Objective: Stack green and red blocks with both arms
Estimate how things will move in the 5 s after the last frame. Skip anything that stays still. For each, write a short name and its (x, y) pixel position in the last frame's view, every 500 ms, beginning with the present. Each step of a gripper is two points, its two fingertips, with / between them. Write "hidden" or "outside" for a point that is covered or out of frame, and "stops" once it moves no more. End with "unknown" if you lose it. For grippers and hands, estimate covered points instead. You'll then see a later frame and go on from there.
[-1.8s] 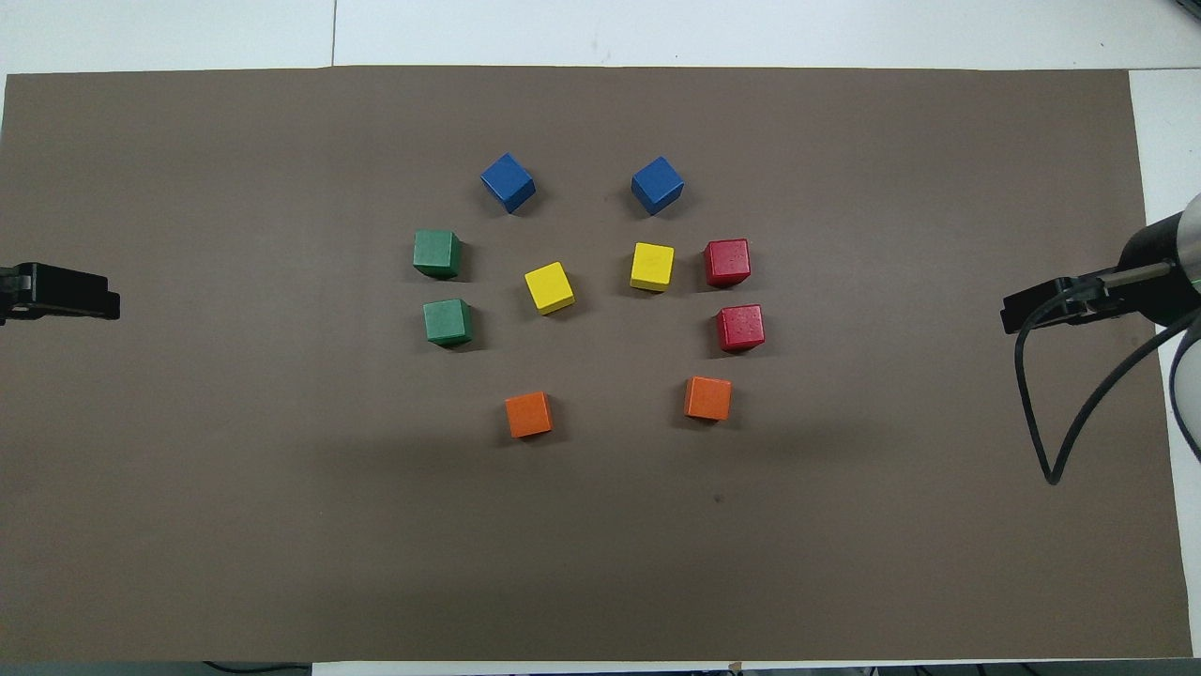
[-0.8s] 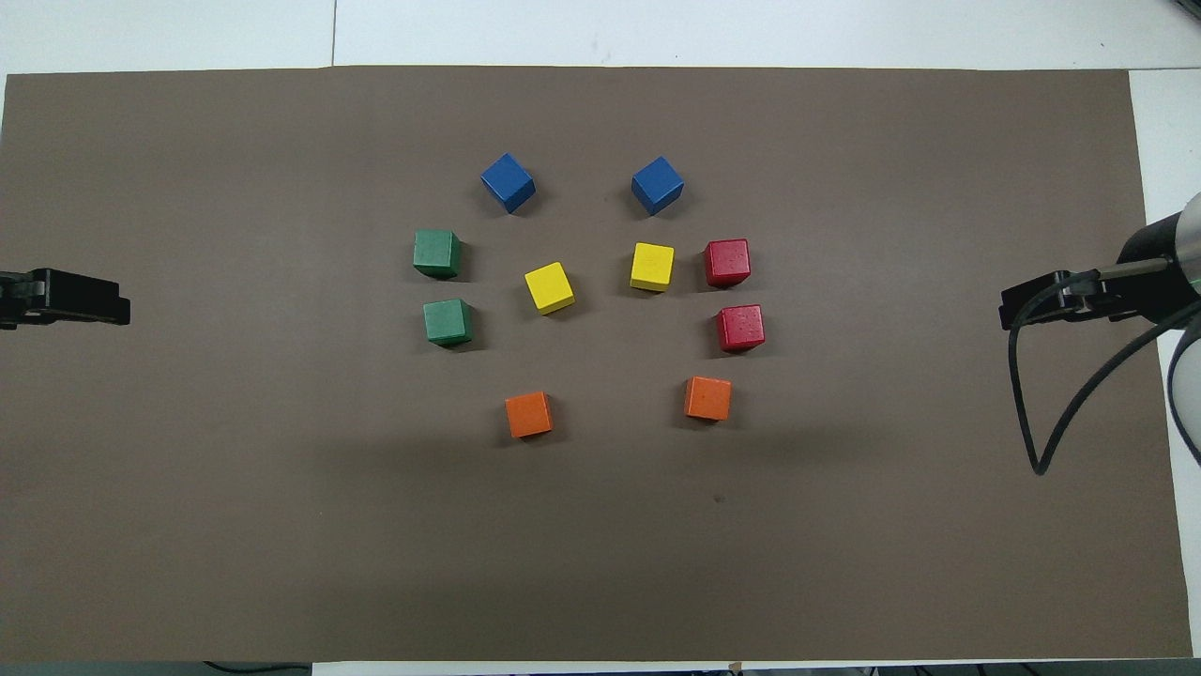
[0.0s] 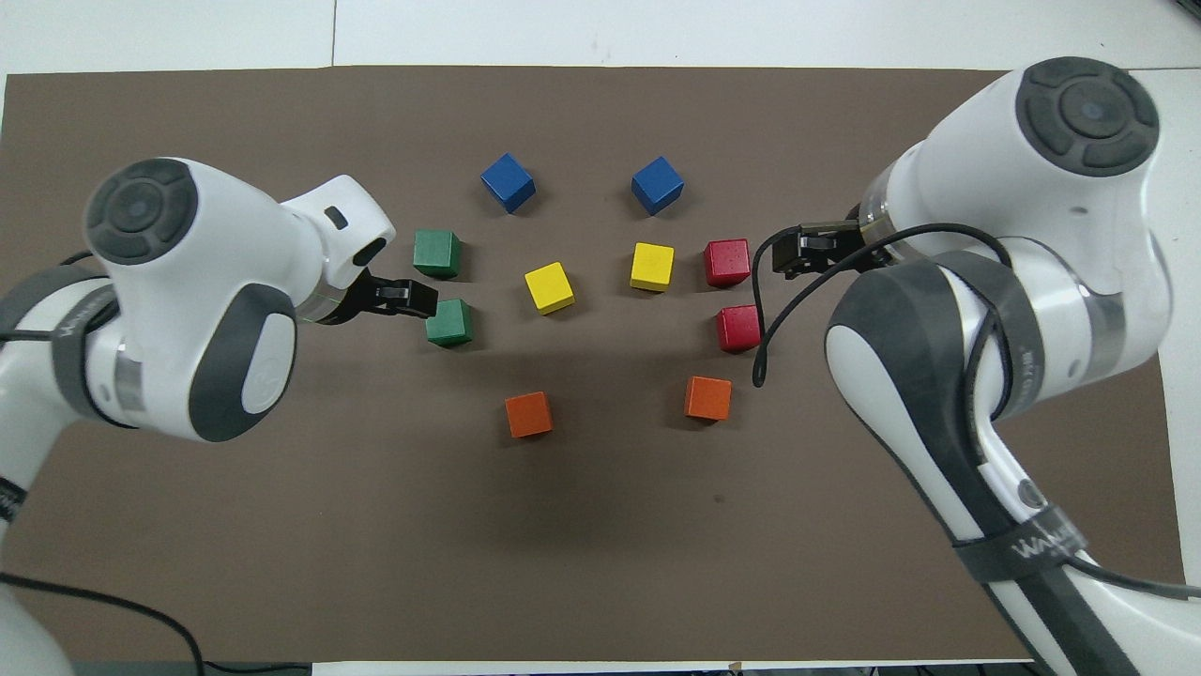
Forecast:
green block: (447, 323) (447, 323) (447, 323) (447, 323) (444, 322) (377, 314) (245, 308) (183, 327) (171, 343) stops
red block: (739, 329) (739, 329) (739, 329) (739, 329) (739, 329) (739, 329) (739, 329) (739, 327) (805, 287) (925, 252) (964, 251)
robot's left gripper: (421, 304)/(347, 299) (467, 309)/(400, 307) (475, 316)/(410, 314) (476, 324)/(413, 326) (466, 322)/(429, 325) (418, 306)/(380, 312) (230, 310)/(190, 315) (183, 339)/(144, 342) (188, 347)/(151, 350) stops
robot's right gripper: (880, 269)/(796, 268) (827, 264)/(749, 266) (801, 280)/(728, 284) (799, 305)/(729, 312) (797, 315)/(728, 322) (777, 320)/(710, 327) (773, 319)/(707, 327) (765, 326)/(712, 332) (842, 275)/(799, 276) (996, 226)/(953, 232) (983, 248)/(944, 256)

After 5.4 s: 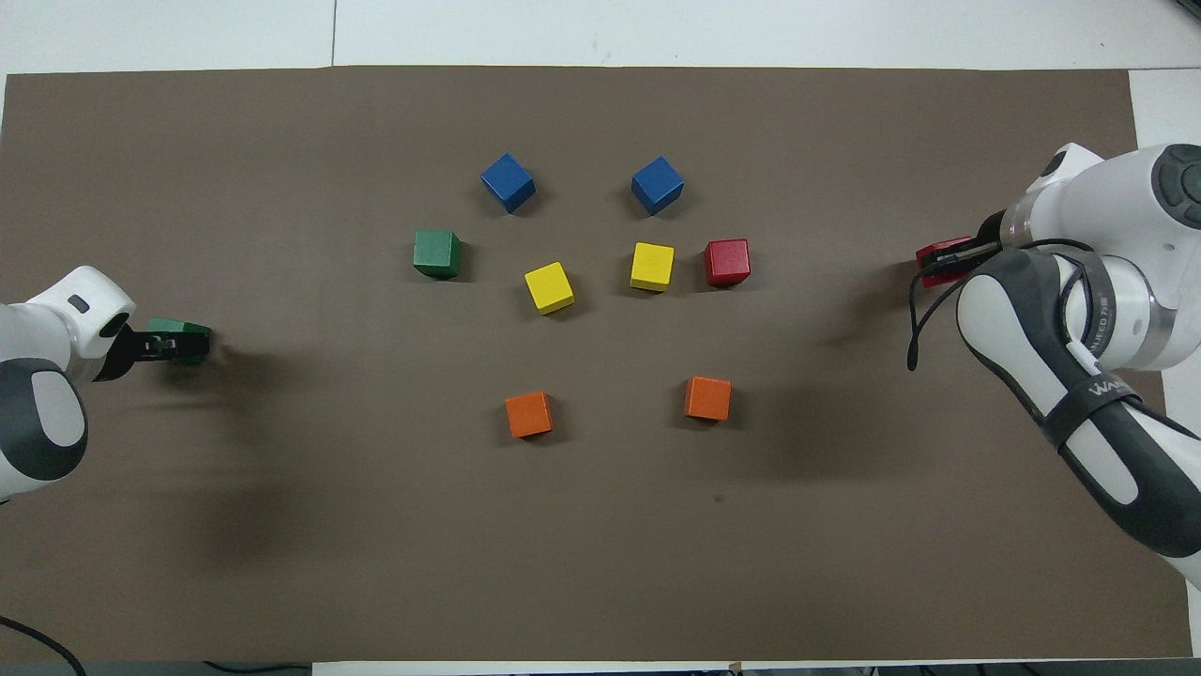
green block: (435, 253) (435, 253) (435, 253) (435, 253) (435, 253) (437, 254) (438, 254) (406, 244) (158, 271) (122, 299) (131, 318)
robot's left gripper: (198, 341)/(138, 346) (172, 304)/(102, 307) (320, 215)/(245, 211) (426, 219)/(359, 207) (449, 228)/(385, 216) (463, 249)/(402, 238) (454, 251)/(419, 245) (352, 224)/(312, 223) (180, 271)/(139, 263) (137, 310)/(99, 300) (151, 325)/(114, 315)
robot's right gripper: (968, 257)/(929, 265) (962, 267)/(925, 276) (954, 268)/(917, 276) (964, 266)/(912, 277) (1009, 242)/(938, 256) (897, 216)/(817, 226) (823, 203)/(746, 209) (778, 199)/(706, 201) (767, 222)/(699, 224) (764, 239)/(699, 241) (760, 248)/(696, 251)

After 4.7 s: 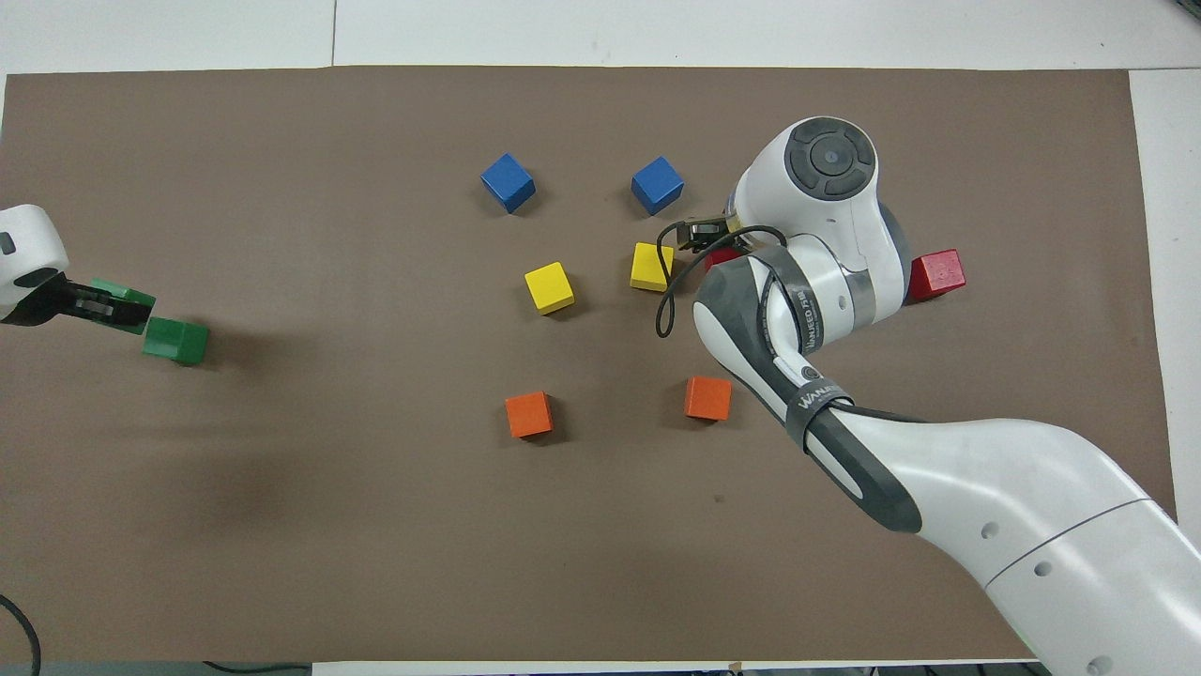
green block: (118, 308) (139, 325) stops
red block: (726, 261) (726, 261) (730, 256) (897, 217) (969, 250) (962, 261) (960, 263) stops
robot's left gripper: (147, 321)/(110, 311) (155, 327)/(118, 318) (162, 331)/(125, 322) (175, 338)/(118, 324) (170, 334)/(104, 317) (106, 286)/(30, 267) (107, 265)/(19, 268) (75, 287)/outside (73, 307)/outside (71, 310)/outside (68, 315)/outside
robot's right gripper: (763, 243)/(698, 246) (755, 250)/(696, 253) (752, 251)/(714, 250) (936, 206)/(891, 208) (996, 239)/(952, 245) (983, 248)/(941, 257) (992, 249)/(950, 258) (979, 251)/(939, 259) stops

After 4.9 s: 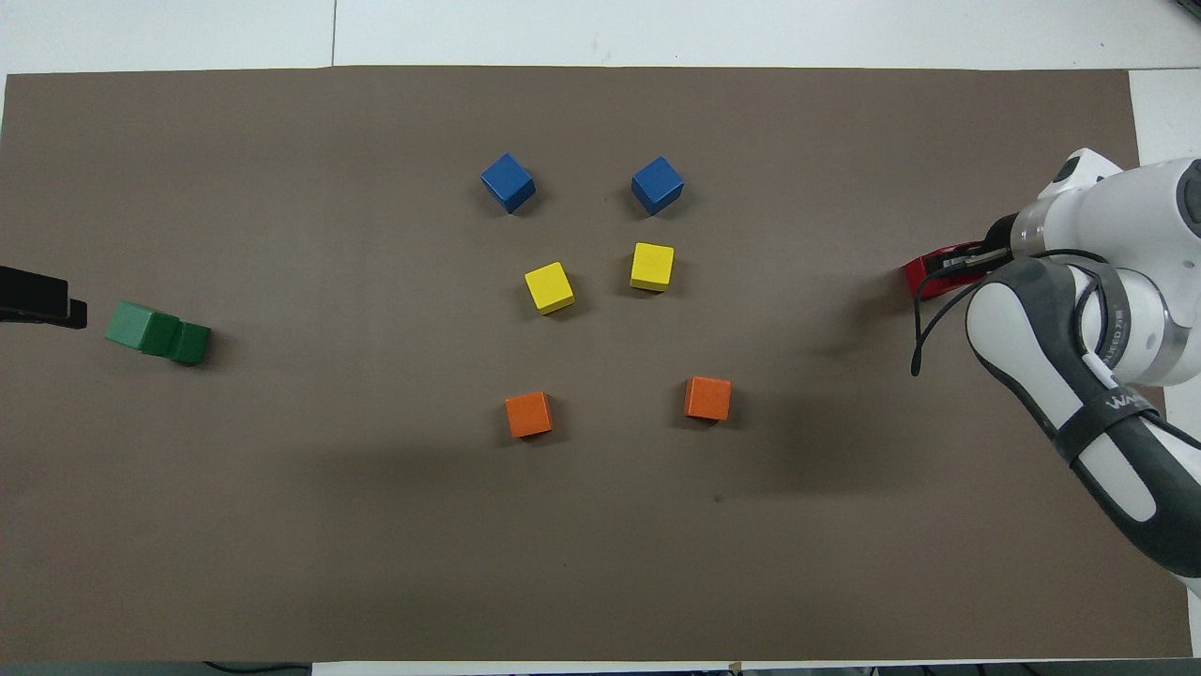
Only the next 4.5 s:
robot's right gripper: (971, 255)/(933, 264) (971, 256)/(932, 264) (969, 255)/(930, 263) (969, 255)/(930, 263) (969, 254)/(930, 263) (983, 251)/(923, 264) (990, 247)/(923, 262) (1032, 248)/(952, 260) (1102, 284)/(1007, 300) (1112, 281)/(1017, 297)

